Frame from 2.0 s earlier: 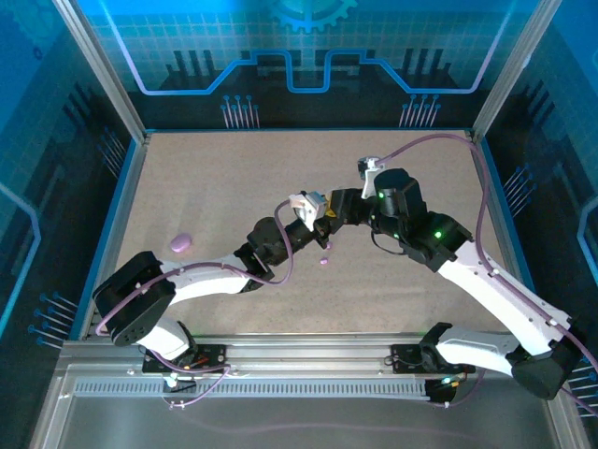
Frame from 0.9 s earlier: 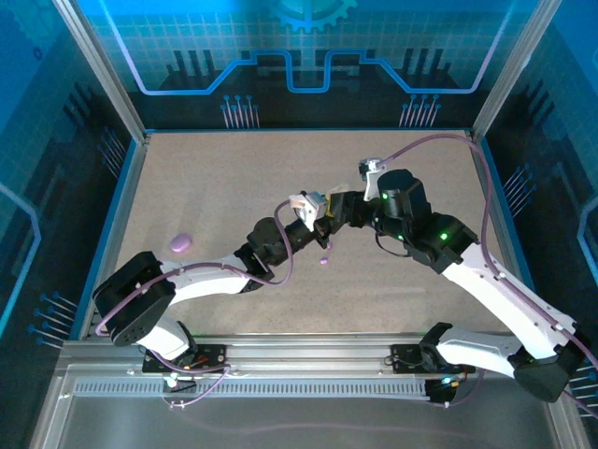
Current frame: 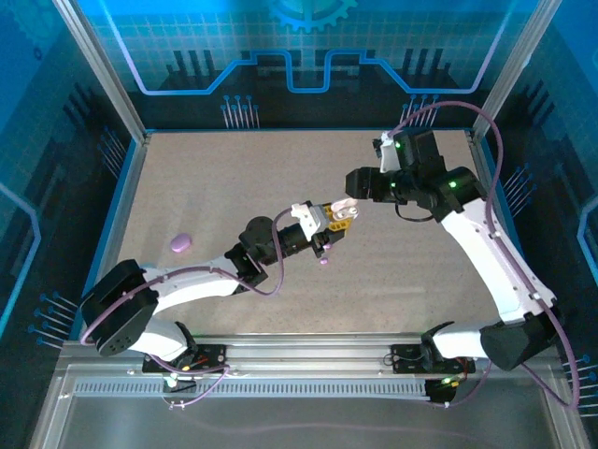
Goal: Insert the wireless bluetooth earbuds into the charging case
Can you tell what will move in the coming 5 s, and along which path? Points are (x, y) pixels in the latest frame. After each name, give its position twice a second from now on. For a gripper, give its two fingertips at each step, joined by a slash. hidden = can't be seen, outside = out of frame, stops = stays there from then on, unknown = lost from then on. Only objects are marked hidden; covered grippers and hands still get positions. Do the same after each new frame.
white charging case: (345, 210) (346, 213) (345, 212) (342, 208) (318, 195) (295, 193) (300, 204) stops
robot's left gripper: (346, 210)/(350, 218) (346, 214)/(350, 221) (345, 212)/(349, 219) (343, 210)/(348, 217) (311, 191)/(317, 195) (295, 198)/(299, 196) (302, 203)/(307, 201) (299, 209)/(305, 206) (291, 209)/(302, 205) (276, 201)/(292, 197) (218, 218)/(237, 209)
robot's right gripper: (348, 185)/(367, 186) (347, 193)/(364, 193) (349, 195)/(366, 195) (353, 195)/(371, 195) (373, 194)/(393, 197) (369, 198)/(387, 202) (368, 202)/(385, 208) (368, 202)/(385, 208) (368, 202)/(385, 209) (366, 204)/(383, 210) (361, 204)/(378, 210)

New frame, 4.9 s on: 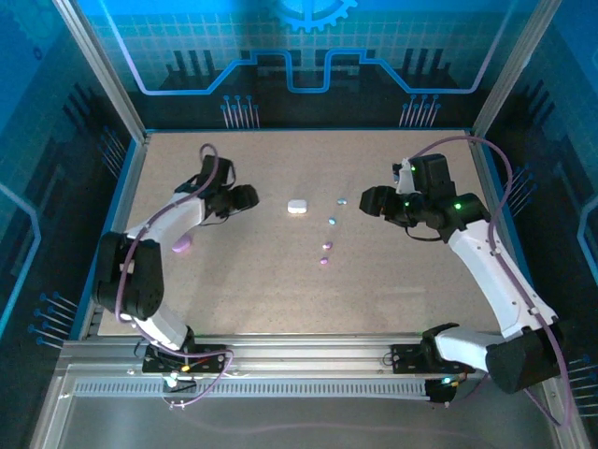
purple charging case: (180, 243) (180, 243) (180, 243) (182, 244) (186, 242) (190, 241) (235, 233) (284, 250) (293, 255) stops
robot's left gripper: (236, 207)/(253, 200) (172, 239)/(195, 219) (169, 245)/(192, 228) (171, 248)/(191, 235) (176, 245)/(194, 234) (181, 244)/(198, 234) (217, 234)/(234, 228) (280, 252)/(298, 253) (280, 254)/(301, 257) (251, 232)/(274, 230) (241, 225)/(265, 222)
robot's right gripper: (362, 203)/(378, 210) (359, 204)/(376, 210) (359, 203)/(375, 211) (359, 203)/(375, 211) (359, 203)/(375, 211) (359, 203)/(375, 211) (359, 205)/(375, 213) (358, 218)/(375, 224) (327, 255)/(341, 246) (306, 269)/(314, 251) (291, 265)/(296, 247)

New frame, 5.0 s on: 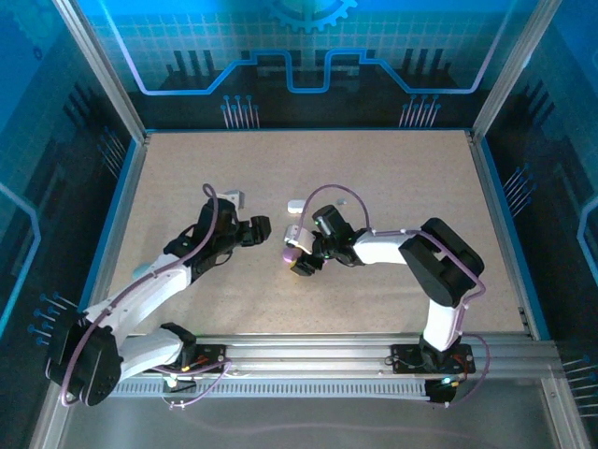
purple charging case: (292, 254) (300, 241) (308, 227) (315, 217) (321, 213) (325, 208) (328, 202) (329, 197) stops
robot's left gripper: (241, 224)/(265, 222) (239, 220)/(263, 218) (261, 213)/(282, 213) (308, 201)/(319, 204) (319, 207)/(324, 208) (321, 208)/(326, 208) (322, 200)/(325, 200) (323, 195)/(326, 194) stops
robot's right gripper: (291, 265)/(296, 247) (292, 266)/(295, 253) (297, 240)/(300, 228) (316, 225)/(323, 213) (320, 220)/(328, 208) (322, 216)/(330, 204) (330, 213)/(346, 192) (334, 211)/(347, 192) (333, 212)/(343, 194) stops

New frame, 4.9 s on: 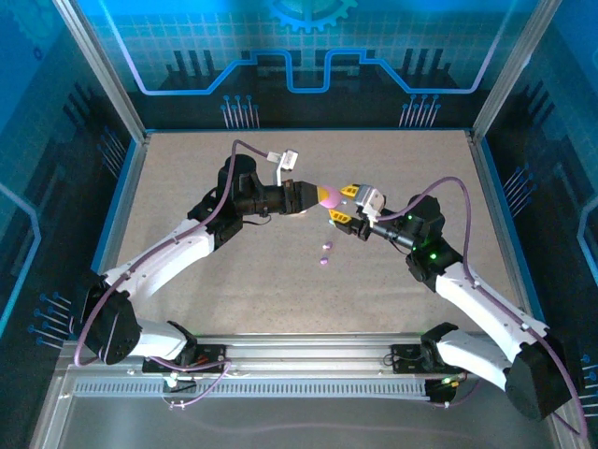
purple charging case: (329, 197) (329, 197) (329, 196) (329, 196) (318, 202) (315, 207) stops
robot's left gripper: (323, 195)/(326, 195) (323, 196)/(326, 195) (323, 195)/(327, 195) (322, 196)/(328, 194) (309, 196)/(317, 212) (313, 204)/(317, 221) (315, 207)/(317, 219) (314, 209)/(316, 220) (315, 212)/(317, 224) (316, 210)/(319, 227) (317, 211)/(320, 230)
robot's right gripper: (331, 209)/(340, 192) (330, 209)/(340, 190) (329, 208)/(338, 191) (329, 206)/(336, 193) (322, 212)/(325, 200) (322, 217)/(321, 206) (323, 219)/(322, 206) (327, 208)/(330, 194) (325, 204)/(328, 191) (322, 201)/(322, 197) (321, 200)/(322, 196)

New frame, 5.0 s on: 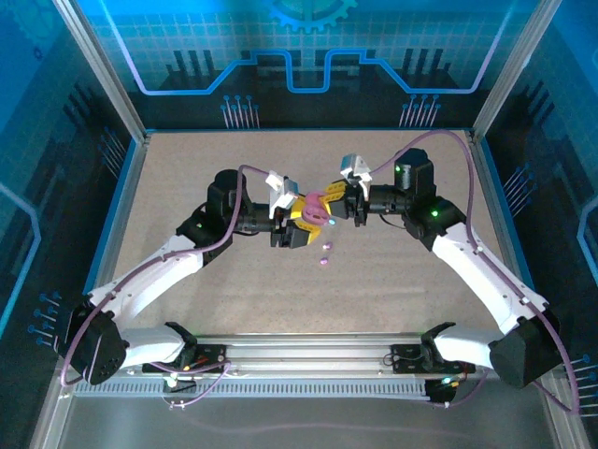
purple charging case: (316, 209) (316, 209) (317, 209) (317, 208) (313, 206) (305, 201) (299, 196) stops
robot's left gripper: (317, 211)/(320, 230) (318, 213)/(320, 227) (318, 214)/(320, 226) (318, 214)/(319, 226) (315, 212)/(318, 223) (304, 203)/(310, 214) (299, 198)/(305, 209) stops
robot's right gripper: (321, 200)/(322, 196) (320, 201)/(321, 196) (320, 202)/(322, 194) (322, 199)/(326, 186) (338, 181)/(349, 168) (358, 201)/(367, 204) (328, 241)/(337, 242) (325, 248)/(335, 250) (321, 244)/(331, 245) (315, 243)/(325, 244) (309, 240)/(319, 241)

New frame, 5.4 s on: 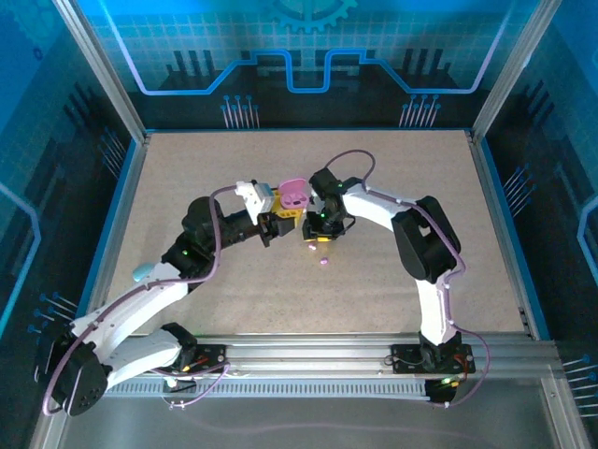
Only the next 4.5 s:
purple charging case: (294, 194) (289, 192) (285, 191) (285, 191) (285, 191) (287, 193) (291, 196) (295, 199) (303, 203) (309, 203)
purple earbud: (312, 247) (312, 247) (312, 247) (312, 247) (312, 247) (315, 242) (323, 229) (330, 216) (334, 208) (336, 204)
robot's left gripper: (295, 197)/(301, 208) (286, 193)/(294, 204) (286, 194)/(294, 205) (286, 194)/(294, 205) (286, 194)/(294, 205) (286, 195)/(294, 206) (288, 196)/(296, 207) (294, 200)/(301, 210) (303, 207)/(309, 218) (309, 206)/(315, 217)
robot's right gripper: (308, 239)/(318, 239) (307, 243)/(316, 243) (306, 244)/(313, 243) (306, 245)/(312, 244) (306, 246)/(313, 244) (307, 245)/(312, 244) (326, 206)/(329, 208) (331, 204)/(331, 206) (332, 202)/(333, 204) (334, 196)/(335, 199)

